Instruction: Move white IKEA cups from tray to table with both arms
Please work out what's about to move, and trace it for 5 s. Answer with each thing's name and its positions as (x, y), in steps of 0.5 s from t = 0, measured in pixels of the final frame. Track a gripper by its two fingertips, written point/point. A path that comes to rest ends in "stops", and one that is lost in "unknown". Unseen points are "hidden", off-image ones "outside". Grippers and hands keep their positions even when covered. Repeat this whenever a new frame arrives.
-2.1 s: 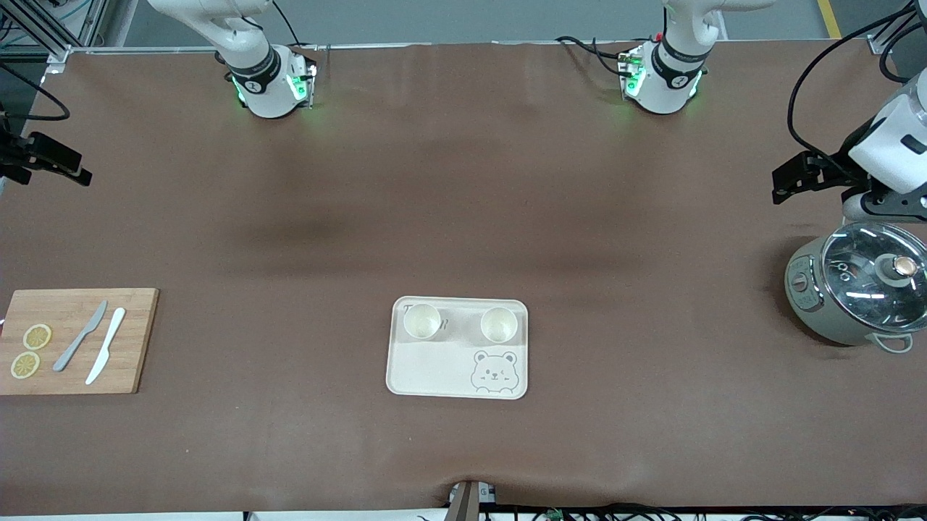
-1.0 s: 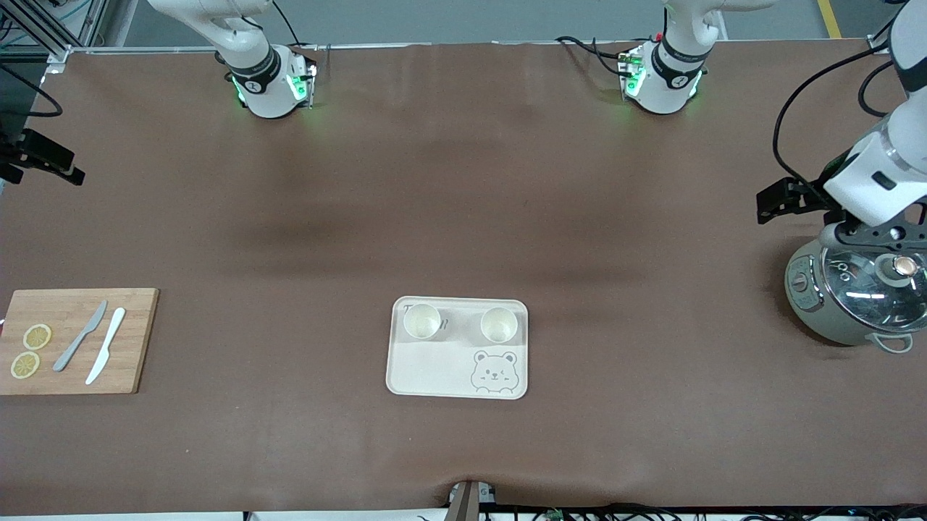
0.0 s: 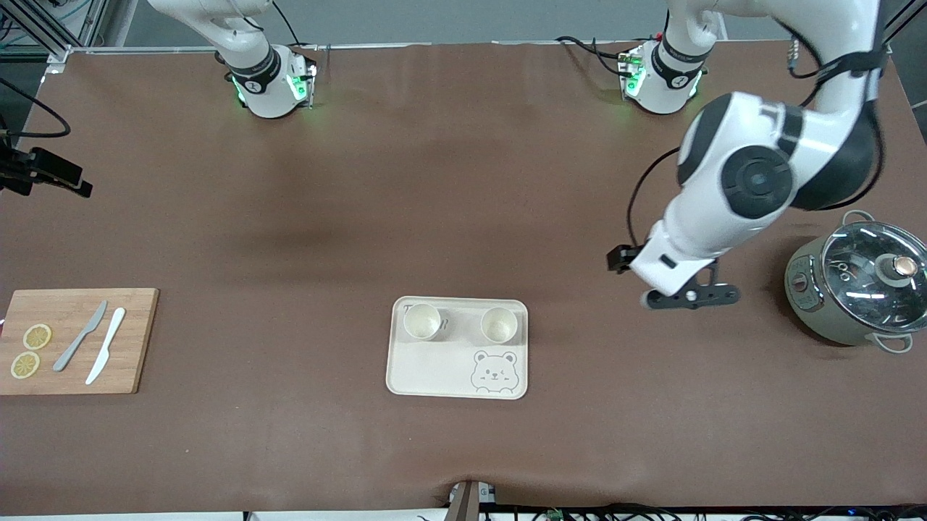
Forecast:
white cup: (423, 321) (423, 321) (423, 321) (423, 321) (423, 321) (423, 321) (423, 321) (423, 321) (422, 322) (420, 323) (364, 316)
white cup: (498, 324) (498, 324) (498, 324) (500, 325) (511, 333) (522, 341) (577, 337) (651, 318) (686, 305) (686, 310) (674, 317)
robot's left gripper: (619, 269)/(669, 265) (542, 307)/(584, 296) (509, 320)/(541, 310) (495, 321)/(517, 314) (503, 318)/(505, 317) (518, 335)/(519, 334) (592, 335)/(593, 334) (666, 313)/(668, 312) (709, 299)/(711, 298) (697, 307)/(698, 307) (683, 315)/(684, 315)
robot's right gripper: (33, 190)/(88, 192) (52, 206)/(106, 208) (74, 225)/(125, 227) (129, 256)/(176, 261) (193, 275)/(235, 283) (256, 278)/(296, 294) (340, 294)/(376, 314) (378, 296)/(407, 314) (410, 305)/(418, 311) (408, 312)/(409, 313) (350, 307)/(351, 307)

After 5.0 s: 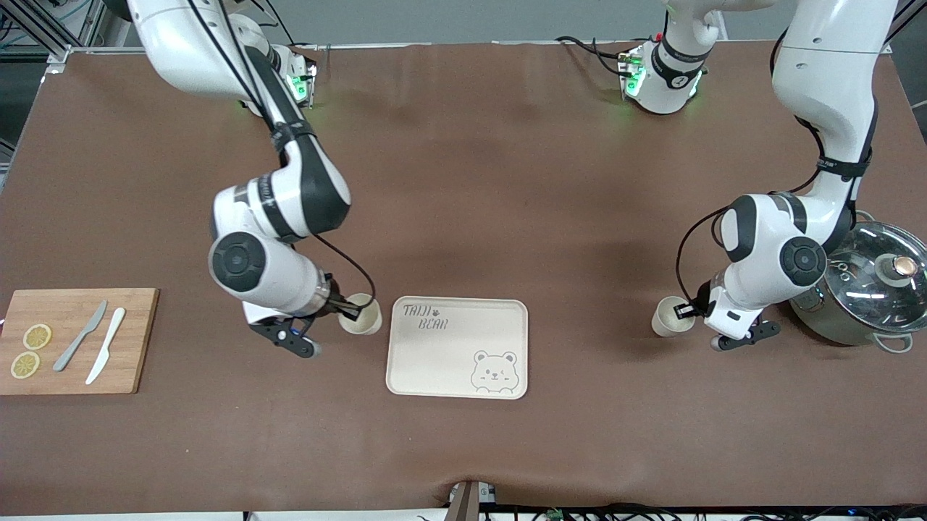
white cup: (361, 316) (286, 295) (234, 287) (209, 281) stops
robot's left gripper: (682, 315)/(684, 315) (678, 318)/(680, 317) (674, 328)/(699, 319) (722, 321)/(763, 312) (764, 289)/(810, 282) (796, 236)/(850, 230) (799, 214)/(856, 209) (794, 181)/(854, 178) (799, 135)/(861, 132) (804, 135)/(867, 131) (798, 155)/(859, 150)
robot's right gripper: (347, 307)/(348, 307) (269, 290)/(270, 290) (216, 282)/(217, 282) (191, 279)/(192, 279) (192, 276)/(194, 277) (178, 276)/(205, 278) (129, 278)/(167, 279) (74, 274)/(119, 277) (20, 223)/(72, 228) (6, 188)/(64, 191) (23, 182)/(81, 184)

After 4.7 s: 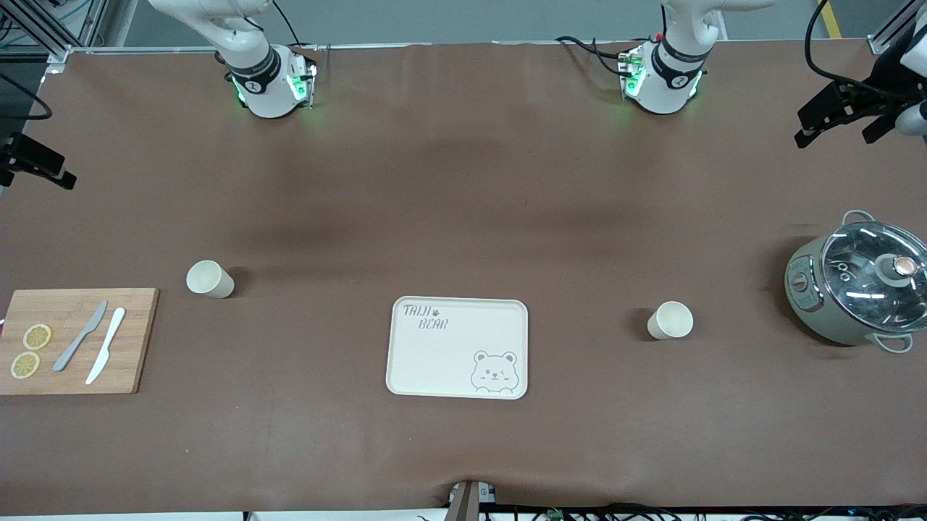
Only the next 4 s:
robot's left gripper: (799, 144)/(861, 140) (800, 156)/(862, 151) (811, 154)/(875, 148) (811, 155)/(876, 150) (795, 167)/(859, 163) (800, 166)/(864, 161) (803, 165)/(868, 160) (805, 168)/(869, 163) (815, 171)/(881, 167)

